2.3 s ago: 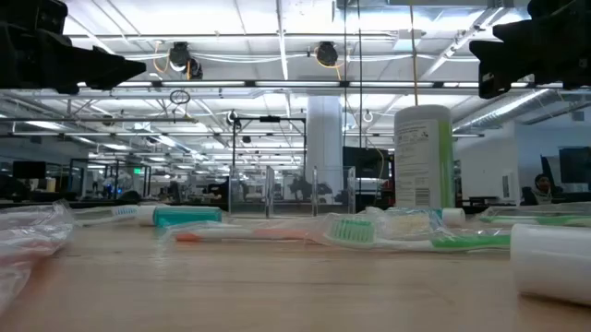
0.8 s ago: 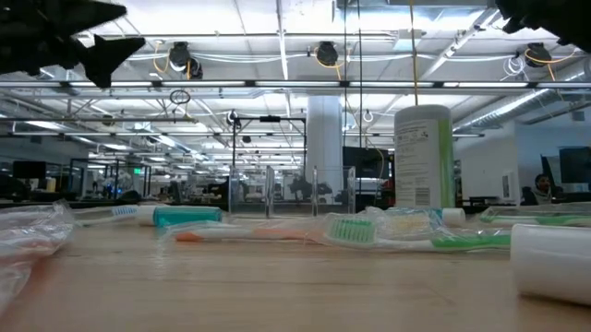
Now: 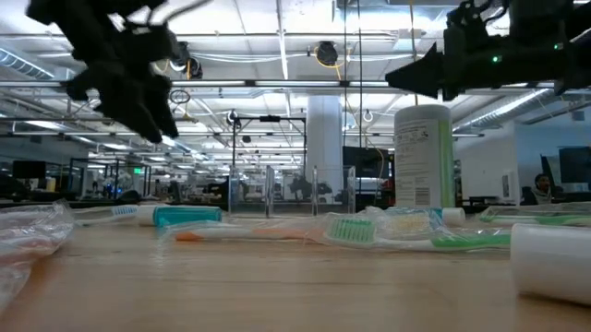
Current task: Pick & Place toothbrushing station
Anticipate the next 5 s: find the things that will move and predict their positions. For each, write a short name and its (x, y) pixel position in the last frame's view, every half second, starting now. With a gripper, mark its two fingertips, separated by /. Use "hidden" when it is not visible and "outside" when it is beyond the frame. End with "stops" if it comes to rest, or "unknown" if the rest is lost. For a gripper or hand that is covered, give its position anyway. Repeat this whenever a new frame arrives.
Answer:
wrapped orange toothbrush: hidden hidden hidden hidden hidden hidden (196, 89) (220, 95) (249, 104) (257, 133) (254, 155)
robot's left gripper: (178, 141)/(163, 148) (192, 196)/(175, 211) (192, 212)/(175, 224) (191, 217)/(185, 221) (181, 221)/(180, 222) (180, 186)/(180, 186) (209, 91)/(209, 90) (249, 18)/(249, 18) (267, 62)/(267, 61) (272, 110)/(272, 110) (268, 132)/(268, 131)
robot's right gripper: (385, 81)/(387, 86) (383, 96)/(385, 99) (383, 96)/(385, 99) (383, 96)/(385, 99) (383, 96)/(385, 99) (383, 97)/(385, 100) (384, 103)/(386, 106) stops

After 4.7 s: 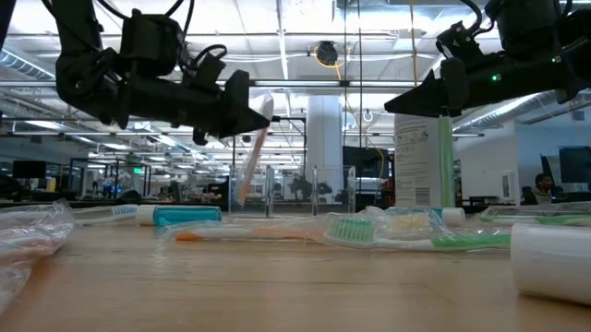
wrapped orange toothbrush: (255, 150) (253, 158) (266, 164) stops
robot's left gripper: (268, 125)/(269, 124) (267, 134)/(269, 132) (273, 152)/(281, 151) (265, 136)/(277, 139) (248, 92)/(256, 91) (238, 107)/(232, 103) (192, 163)/(182, 161) (158, 202)/(142, 202) (159, 205)/(144, 206) (160, 221)/(147, 223) (159, 221)/(150, 222)

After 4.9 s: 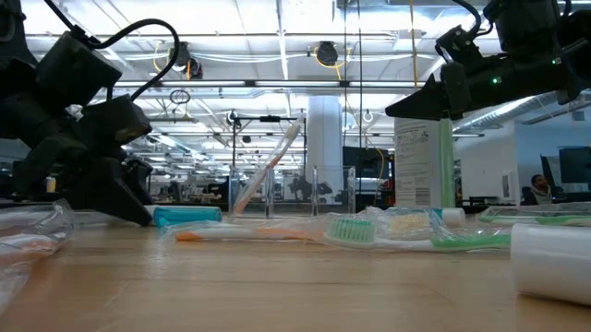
small blue mouthwash bottle: (179, 216) (190, 207) (223, 175) (262, 101) (273, 151) (285, 155) (281, 166) (283, 182) (284, 185) stops
robot's left gripper: (159, 221)/(149, 223) (171, 212)/(164, 213) (205, 164)/(196, 167) (245, 98)/(238, 103) (267, 129)/(255, 137) (283, 133)/(270, 140) (281, 149)/(268, 154) (284, 166)/(272, 168) (287, 164)/(274, 168) (293, 157)/(271, 163) (305, 80)/(290, 95)

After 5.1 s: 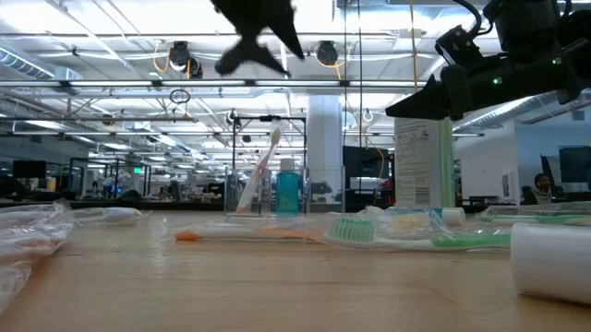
robot's left gripper: (301, 55)/(289, 72) outside (154, 28)/(153, 18) (166, 72)/(168, 66) (172, 87)/(168, 79) (172, 86)/(167, 80) (173, 86)/(167, 80) (173, 85)/(167, 79) (176, 82)/(171, 76) stops
robot's right gripper: (385, 112)/(388, 113) (385, 112)/(388, 114) (385, 112)/(388, 114) (375, 89)/(377, 92) (391, 74)/(390, 81) (575, 135)/(580, 147) outside outside outside outside outside

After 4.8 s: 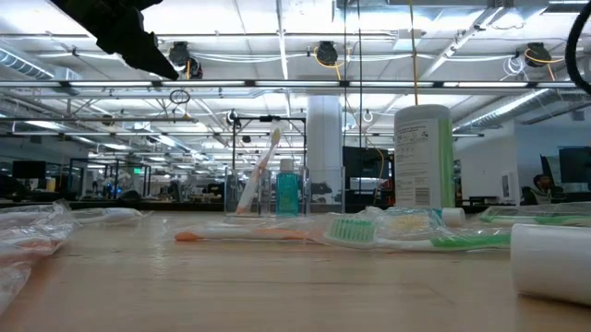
wrapped orange toothbrush: hidden (560, 117) (425, 67) (373, 63) (329, 56) (313, 45) (303, 44) (303, 46) (303, 48) (303, 50) (290, 45)
robot's left gripper: (179, 79)/(173, 73) (180, 78)/(174, 72) (186, 70)/(181, 63) (209, 63)/(203, 54) (269, 45)/(268, 33) (280, 36)/(275, 49) (295, 26)/(288, 54) (312, 43)/(307, 71) (311, 48)/(310, 58) (310, 52)/(310, 55) (298, 40)/(297, 43)
robot's right gripper: outside outside (420, 68)/(420, 68) (339, 64)/(339, 64) (320, 72)/(320, 72) (313, 52)/(313, 52) (313, 49)/(313, 49) (313, 51)/(313, 51) (313, 52)/(313, 52) (313, 53)/(313, 62) (320, 66)/(320, 83)

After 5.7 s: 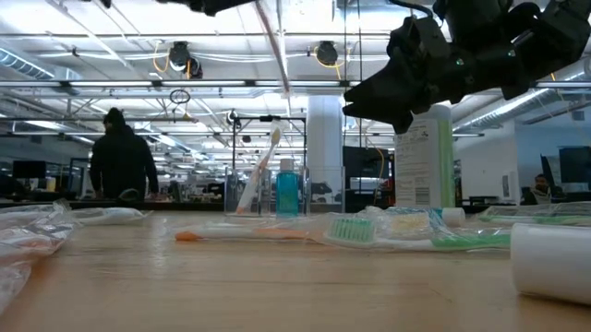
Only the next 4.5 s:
wrapped orange toothbrush: (272, 39) (311, 78) (333, 136) (323, 150) (320, 155) stops
robot's left gripper: outside (320, 45)/(320, 45) (335, 100)/(335, 99) (320, 123)/(322, 121) (313, 116)/(318, 115) (253, 78)/(254, 69) (139, 107)/(134, 97) (95, 187)/(88, 184) (89, 224)/(82, 220) (93, 226)/(88, 227)
robot's right gripper: (344, 98)/(343, 111) (359, 137)/(358, 146) (373, 162)/(370, 166) (372, 161)/(369, 166) (372, 161)/(369, 166) (361, 142)/(359, 149) (356, 111)/(351, 120) stops

